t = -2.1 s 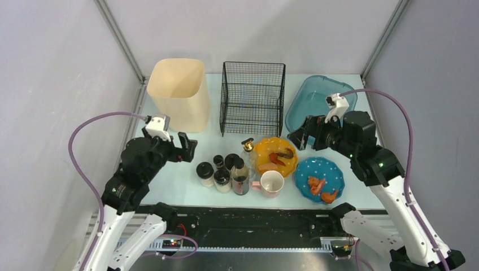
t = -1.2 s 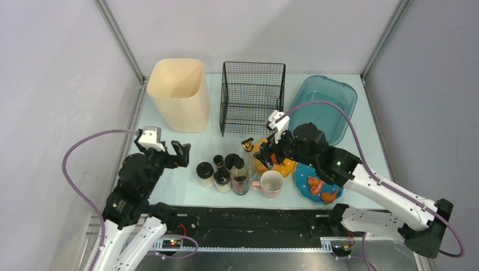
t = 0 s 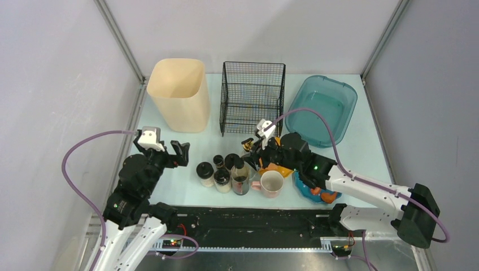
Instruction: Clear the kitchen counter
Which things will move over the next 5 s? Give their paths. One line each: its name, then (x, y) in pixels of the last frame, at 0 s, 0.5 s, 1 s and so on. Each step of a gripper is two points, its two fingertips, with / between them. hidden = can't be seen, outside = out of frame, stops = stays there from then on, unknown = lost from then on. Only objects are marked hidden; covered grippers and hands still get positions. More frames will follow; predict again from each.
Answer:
clear glass bottle with gold spout: (249, 159) (249, 159) (249, 157) (251, 156) (258, 143) (267, 109) (274, 68) (269, 60) (270, 61) hidden hidden
robot's right gripper: (242, 156)/(250, 146) (241, 154)/(249, 145) (241, 148)/(246, 142) (244, 145)/(248, 140) (253, 133)/(258, 128) (269, 81)/(276, 78) (272, 43)/(280, 41) (270, 24)/(277, 23) (272, 33)/(279, 33) (267, 49)/(273, 49) (247, 57)/(253, 57)

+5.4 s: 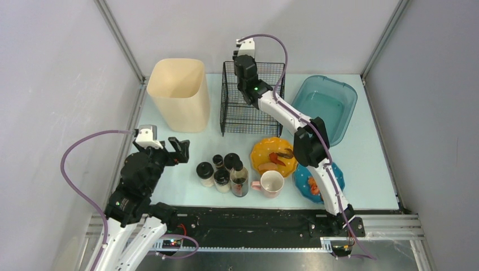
robot's right gripper: (242, 59)/(248, 59) (241, 60)/(250, 60) (243, 63)/(262, 62) (253, 67)/(277, 64) (262, 124)/(280, 109) (263, 175)/(273, 155) (243, 179)/(254, 160) (231, 174)/(242, 156) (227, 174)/(237, 158) (231, 168)/(235, 161) (240, 167)/(244, 160)

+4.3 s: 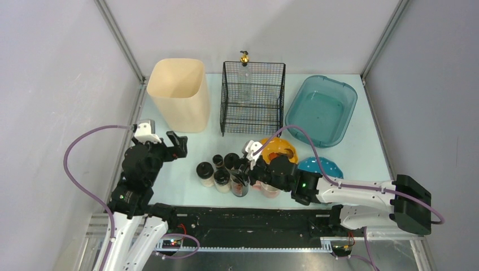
dark sauce bottle with black cap: (239, 180) (242, 179) (252, 165) (266, 117) (277, 73) (272, 55) (269, 63) (268, 71) (268, 80) (269, 85) (269, 85)
robot's right gripper: (230, 170)/(235, 161) (235, 168)/(239, 162) (245, 156)/(250, 149) (259, 99)/(266, 93) (273, 44)/(281, 41) (271, 28)/(279, 27) (267, 40)/(275, 39) (267, 57)/(274, 56) (267, 66)/(273, 65) (263, 68)/(277, 67) (263, 64)/(283, 61)

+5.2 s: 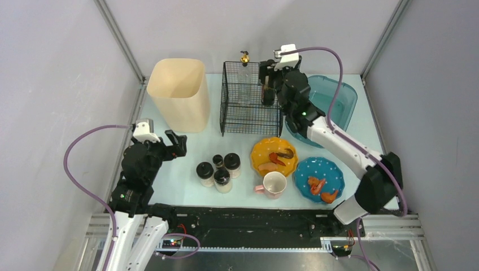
spice jar with glossy black lid: (222, 180) (222, 180) (222, 180) (222, 180) (222, 180) (222, 180) (221, 180) (220, 180) (222, 180) (237, 159) (245, 121)
robot's right gripper: (262, 64)/(283, 61) (263, 109)/(283, 100) (281, 153)/(299, 145) (258, 178)/(273, 167) (234, 181)/(248, 171) (215, 186)/(232, 174) (210, 183)/(227, 172) (213, 180)/(225, 172) (215, 186)/(226, 175) (234, 159)/(247, 148) (245, 113)/(260, 107)

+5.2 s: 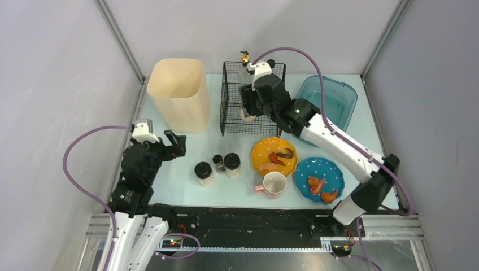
spice jar with glossy black lid: (248, 109) (236, 106) (234, 110) (234, 116) stops
spice jar with flat black lid: (233, 165) (233, 165) (233, 165) (233, 165) (233, 165) (233, 165) (233, 165) (233, 165) (233, 165) (234, 163) (240, 144)
robot's right gripper: (244, 105)/(258, 100) (231, 101)/(244, 96) (228, 104)/(240, 100) (228, 111)/(240, 108) (229, 114)/(241, 110) (230, 111)/(248, 105) (232, 142)/(246, 130) (231, 164)/(244, 150) (228, 168)/(241, 154) (227, 168)/(238, 157) (230, 168)/(240, 158)

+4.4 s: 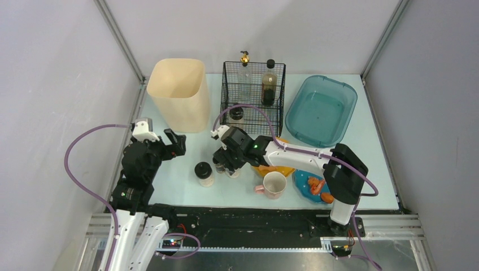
spice jar with flat black lid: (233, 165) (240, 147) (246, 128) (248, 99) (242, 85) (238, 90) (238, 95) (239, 101) (240, 103) (240, 103) hidden
robot's right gripper: (227, 168)/(238, 156) (228, 168)/(238, 158) (240, 145)/(252, 134) (247, 91)/(262, 85) (237, 83)/(252, 79) (235, 90)/(249, 86) (234, 94)/(248, 92) (234, 98)/(247, 96) (231, 95)/(249, 94) (224, 98)/(244, 92) (214, 143)/(229, 130)

